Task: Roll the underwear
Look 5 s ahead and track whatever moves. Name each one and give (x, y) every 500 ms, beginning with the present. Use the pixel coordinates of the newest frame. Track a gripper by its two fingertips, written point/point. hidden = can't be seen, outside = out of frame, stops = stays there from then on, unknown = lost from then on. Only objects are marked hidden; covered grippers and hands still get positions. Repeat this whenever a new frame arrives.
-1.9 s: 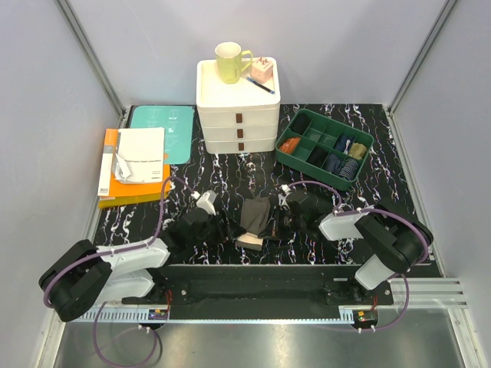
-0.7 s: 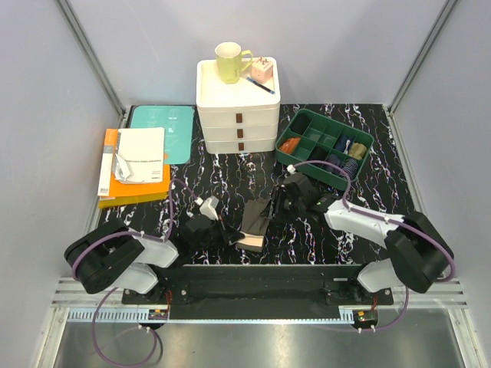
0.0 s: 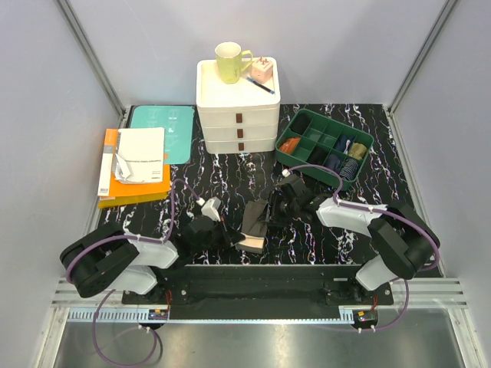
robot's left gripper: (244, 236)/(244, 236) (244, 236)/(244, 236) (245, 236)/(245, 236) (243, 236)/(243, 236) (243, 237)/(243, 237) (242, 241)/(242, 241) (245, 243)/(245, 243) (244, 243)/(244, 243) (242, 242)/(242, 242) (229, 234)/(239, 232) (214, 225)/(229, 222)
robot's right gripper: (259, 221)/(266, 223) (260, 217)/(267, 219) (259, 220)/(265, 222) (264, 222)/(264, 222) (260, 222)/(265, 223) (260, 218)/(271, 214) (243, 253)/(251, 242) (242, 263)/(249, 251) (243, 252)/(245, 250) (244, 249)/(244, 249) (250, 239)/(250, 239)

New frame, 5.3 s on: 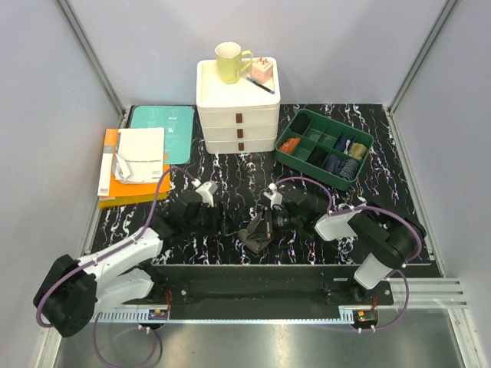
grey-brown underwear with beige waistband: (257, 234) (259, 234) (259, 234) (261, 235) (261, 238) (261, 241) (260, 243) (261, 243) (261, 244) (255, 243) (247, 242)
robot's left gripper: (224, 227)/(238, 227) (237, 225)/(244, 226) (250, 224)/(250, 224) (254, 223)/(254, 223) (254, 228)/(254, 228) (256, 229)/(256, 229) (252, 225)/(258, 226) (239, 233)/(252, 234) (252, 236)/(252, 236) (237, 237)/(238, 237) (237, 238)/(238, 238)
robot's right gripper: (248, 238)/(248, 238) (251, 236)/(251, 236) (251, 236)/(252, 236) (252, 231)/(261, 233) (259, 234)/(269, 234) (264, 240)/(264, 240) (262, 243)/(262, 243) (263, 243)/(263, 243) (265, 241)/(265, 241) (264, 229)/(274, 231) (248, 241)/(259, 237)

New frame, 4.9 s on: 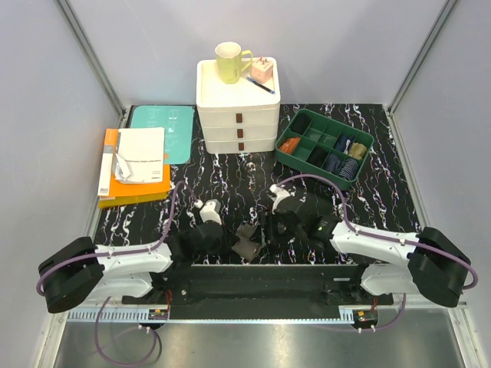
grey-brown underwear with beige waistband: (247, 242) (247, 242) (249, 241) (250, 242) (248, 242) (250, 241) (255, 240) (258, 242) (262, 243) (265, 244) (265, 246)
robot's left gripper: (237, 238)/(237, 238) (237, 238)/(237, 238) (235, 238)/(235, 238) (232, 235)/(233, 235) (217, 227)/(231, 224) (218, 230)/(231, 227) (230, 230)/(240, 229) (245, 228)/(245, 228) (255, 227)/(255, 227) (257, 229)/(257, 229) (258, 230)/(258, 230)
robot's right gripper: (251, 239)/(262, 237) (239, 257)/(248, 246) (235, 252)/(245, 243) (236, 245)/(236, 245) (237, 251)/(237, 251) (248, 240)/(248, 240) (249, 238)/(249, 238) (249, 238)/(249, 238) (252, 233)/(264, 234) (264, 237)/(281, 240) (260, 239)/(275, 244)

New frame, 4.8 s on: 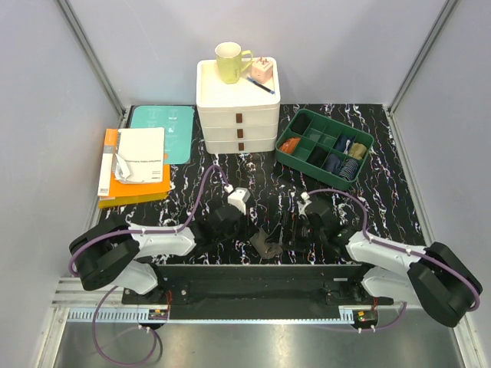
grey-brown underwear with beige waistband: (265, 245) (265, 247) (265, 248) (265, 248) (269, 237) (290, 184) (307, 143) (322, 137) (328, 138) stops
robot's left gripper: (258, 230)/(258, 230) (258, 230)/(258, 230) (259, 230)/(259, 230) (260, 231)/(260, 231) (243, 218)/(257, 219) (198, 190)/(222, 185) (185, 187)/(211, 184) (178, 181)/(205, 179) (174, 181)/(201, 178) stops
robot's right gripper: (267, 242)/(283, 247) (258, 238)/(272, 243) (257, 240)/(272, 242) (261, 244)/(263, 244) (266, 241)/(266, 241) (293, 176)/(293, 176) (306, 139)/(306, 139) (331, 129)/(331, 129) (332, 132)/(332, 132) (332, 136)/(332, 136) (330, 140)/(330, 140)

